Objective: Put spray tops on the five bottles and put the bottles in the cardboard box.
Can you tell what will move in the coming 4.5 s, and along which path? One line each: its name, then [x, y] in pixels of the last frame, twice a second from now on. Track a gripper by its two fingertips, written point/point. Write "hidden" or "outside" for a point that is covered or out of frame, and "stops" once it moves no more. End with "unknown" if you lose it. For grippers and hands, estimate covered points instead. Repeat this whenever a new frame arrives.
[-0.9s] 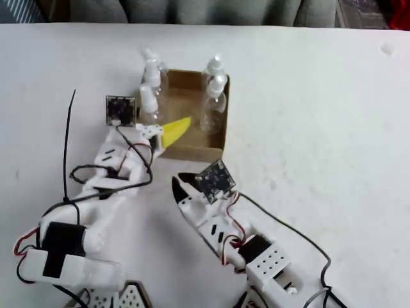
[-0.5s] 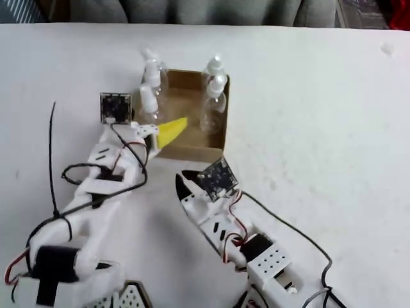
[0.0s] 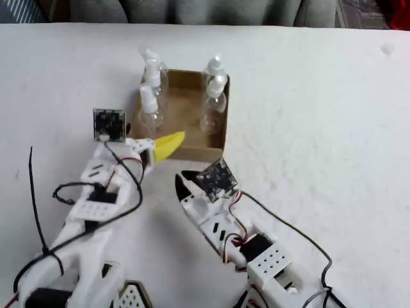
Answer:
left gripper: [130, 123]/[185, 132] [126, 131]/[183, 140] [120, 140]/[181, 150] [116, 151]/[177, 164] [116, 170]/[174, 182] [118, 187]/[170, 196] [121, 200]/[165, 205] [122, 201]/[153, 205] [124, 202]/[141, 204] [125, 203]/[131, 204]
right gripper: [176, 173]/[181, 171] [184, 168]/[190, 166] [201, 158]/[206, 156] [222, 143]/[226, 142] [243, 149]/[248, 148] [248, 173]/[254, 173] [249, 197]/[255, 197] [249, 202]/[255, 202] [250, 207]/[256, 208] [250, 212]/[256, 212]

